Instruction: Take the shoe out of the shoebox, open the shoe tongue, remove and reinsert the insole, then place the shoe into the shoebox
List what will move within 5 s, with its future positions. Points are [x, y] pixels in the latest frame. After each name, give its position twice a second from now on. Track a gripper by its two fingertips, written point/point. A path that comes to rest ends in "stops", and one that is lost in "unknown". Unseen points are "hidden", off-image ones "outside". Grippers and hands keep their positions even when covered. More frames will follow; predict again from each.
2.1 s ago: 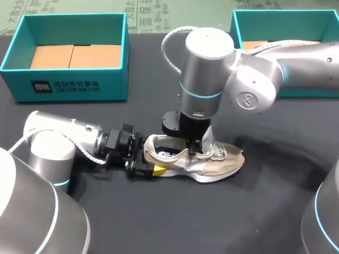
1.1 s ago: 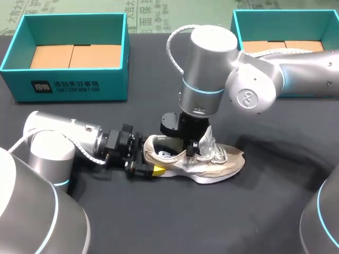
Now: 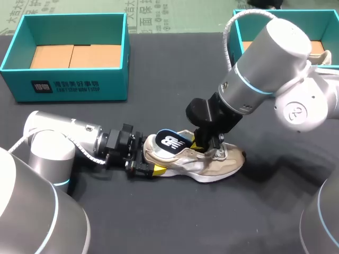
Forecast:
black and blue insole: [195, 153] [190, 150] [184, 147] [182, 146] [181, 145] [181, 144] [181, 144] [181, 144] [181, 144] [179, 144] [175, 141]
robot's right gripper: [193, 148]/[193, 146] [187, 144]/[186, 142] [179, 140]/[178, 139] [176, 139]/[173, 134] [178, 136]/[175, 125] [175, 139]/[170, 120] [171, 132]/[169, 123] [166, 133]/[167, 127] [164, 138]/[164, 133] [161, 141]/[162, 139] [157, 134]/[158, 133]

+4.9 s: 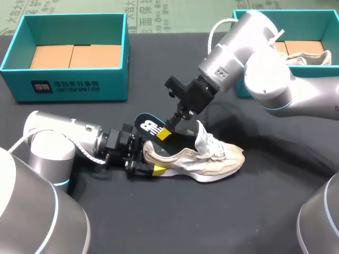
black and blue insole: [177, 142] [169, 134] [162, 123] [157, 108] [153, 77] [162, 79] [180, 75] [195, 79] [211, 97] [217, 103] [223, 104]
robot's right gripper: [159, 137]/[159, 136] [154, 125]/[154, 124] [141, 111]/[141, 111] [139, 97]/[139, 96] [138, 60]/[138, 60] [147, 58]/[147, 57] [167, 52]/[168, 51] [181, 54]/[181, 54] [195, 69]/[195, 69] [202, 75]/[203, 74] [208, 77]/[208, 77]

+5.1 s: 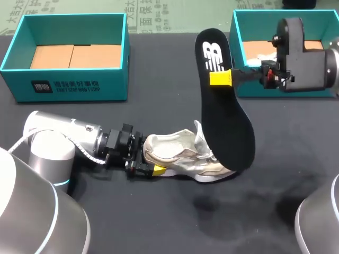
robot's left gripper: [169, 148]/[166, 168] [166, 146]/[164, 168] [160, 146]/[157, 169] [153, 147]/[149, 170] [149, 146]/[146, 168] [150, 142]/[145, 164] [151, 143]/[149, 166] [153, 143]/[152, 166] [154, 127]/[153, 151] [167, 119]/[166, 142] [177, 122]/[177, 143]

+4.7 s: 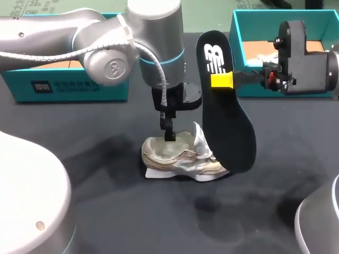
beige and white sneaker: [190, 157] [190, 157] [190, 157] [189, 152] [181, 152] [174, 152] [166, 151] [161, 150] [167, 151] [172, 152] [177, 154]
robot's left gripper: [173, 118]/[172, 141] [180, 126]/[180, 147] [182, 137]/[182, 148] [182, 142]/[182, 143] [177, 134]/[176, 135] [176, 133]/[175, 133] [168, 128]/[167, 128] [168, 133]/[168, 133] [174, 137]/[173, 137] [183, 139]/[182, 139] [198, 138]/[187, 139]

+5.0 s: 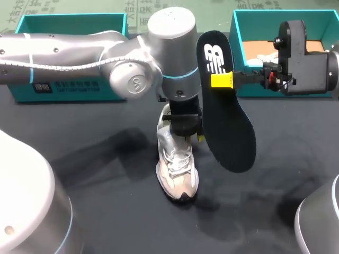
black and blue insole: [226, 106] [226, 106] [229, 106] [233, 106] [237, 85] [233, 72] [221, 72] [209, 74] [202, 74] stops
robot's left gripper: [198, 138]/[187, 139] [207, 113]/[180, 119] [188, 91]/[164, 103] [180, 78]/[164, 95] [179, 66]/[172, 88] [179, 63]/[173, 86] [176, 59]/[175, 85] [180, 55]/[179, 80] [190, 53]/[187, 77] [198, 54]/[196, 70] [200, 60]/[199, 67]
robot's right gripper: [211, 79]/[211, 79] [211, 79]/[211, 79] [211, 79]/[211, 79] [218, 76]/[218, 76] [229, 48]/[228, 49] [226, 35]/[225, 36] [206, 41]/[206, 43] [200, 47]/[200, 49] [191, 48]/[191, 51] stops

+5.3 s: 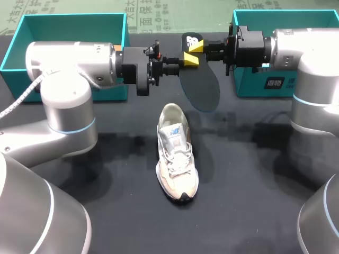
black and blue insole: [199, 74] [200, 72] [179, 65] [173, 58] [175, 53] [176, 56] [178, 62] [178, 68] [177, 75] [175, 79] [174, 81]
robot's left gripper: [199, 61]/[198, 66] [198, 63]/[198, 64] [180, 59]/[179, 61] [174, 58]/[173, 60] [176, 58]/[176, 60] [181, 63]/[181, 64] [181, 63]/[181, 64] [180, 67]/[179, 66] [180, 72]/[180, 71] [177, 73]/[177, 72] [176, 74]/[176, 72]
robot's right gripper: [190, 48]/[190, 50] [191, 44]/[191, 50] [207, 41]/[205, 65] [210, 41]/[207, 67] stops

